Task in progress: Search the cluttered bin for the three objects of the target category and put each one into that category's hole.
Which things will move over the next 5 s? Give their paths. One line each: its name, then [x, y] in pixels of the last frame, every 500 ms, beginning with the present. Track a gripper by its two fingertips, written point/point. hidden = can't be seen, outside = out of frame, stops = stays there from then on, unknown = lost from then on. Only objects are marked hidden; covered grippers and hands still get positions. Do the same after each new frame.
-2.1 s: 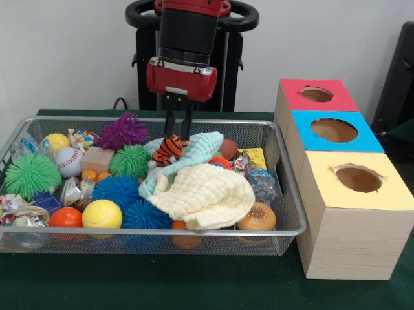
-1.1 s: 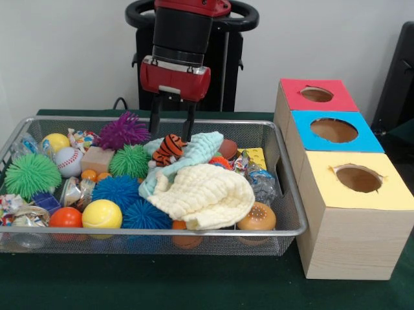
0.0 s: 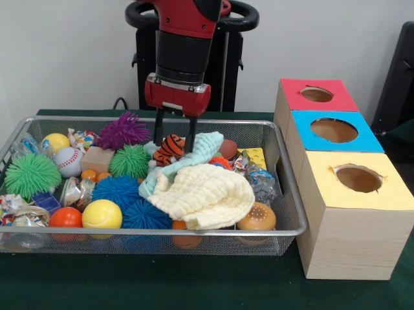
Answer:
orange striped plush tiger: [169, 151] [171, 152] [171, 152] [171, 152] [170, 147] [167, 128] [172, 105] [179, 82] [190, 71] [220, 66] [258, 63]
gripper: [181, 148]/[159, 143] [180, 149]/[162, 145] [171, 147]/[171, 147] [171, 147]/[171, 147] [169, 141]/[169, 141] [165, 120]/[165, 120] [169, 96]/[169, 96] [176, 73]/[176, 73] [188, 61]/[188, 61] [215, 58]/[215, 58] [256, 55]/[256, 55]

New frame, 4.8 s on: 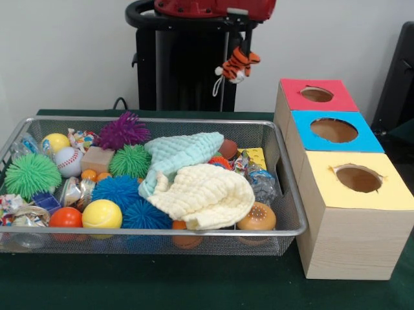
orange striped plush tiger: [237, 65] [276, 62] [288, 66] [295, 72] [291, 78] [295, 82] [302, 86] [308, 88] [313, 92] [310, 94] [309, 95]
gripper: [231, 57]/[231, 57] [268, 54]/[268, 54] [291, 56]/[291, 56] [293, 63]/[293, 63] [287, 71]/[287, 71] [293, 77]/[293, 77] [303, 84]/[303, 84] [306, 88]/[306, 88] [312, 91]/[312, 91] [325, 94]/[305, 90] [326, 98]/[305, 92]

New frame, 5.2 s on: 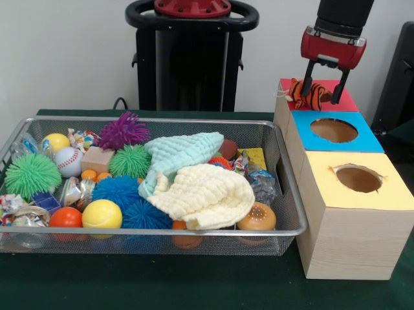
orange striped plush tiger: [309, 95] [307, 95] [306, 95] [307, 94] [308, 94] [308, 94] [310, 93] [312, 92] [316, 91] stops
gripper: [325, 98]/[304, 92] [321, 100]/[299, 94] [318, 100]/[296, 94] [306, 101]/[284, 95] [283, 102]/[262, 95] [287, 98]/[267, 91] [300, 97]/[279, 90] [302, 97]/[281, 90] [299, 100]/[279, 93] [298, 100]/[278, 93] [289, 96]/[269, 89]

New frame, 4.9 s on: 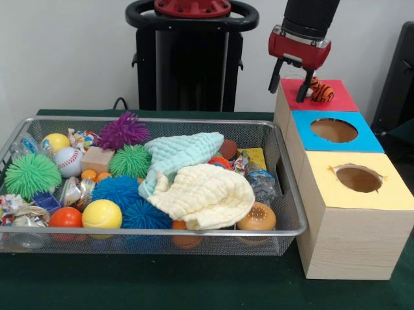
gripper: [292, 96]/[272, 90] [284, 94]/[265, 87] [284, 94]/[265, 87] [284, 94]/[266, 87] [283, 88]/[283, 88] [286, 87]/[286, 87] [287, 85]/[287, 85] [288, 86]/[288, 86] [291, 87]/[291, 87] stops

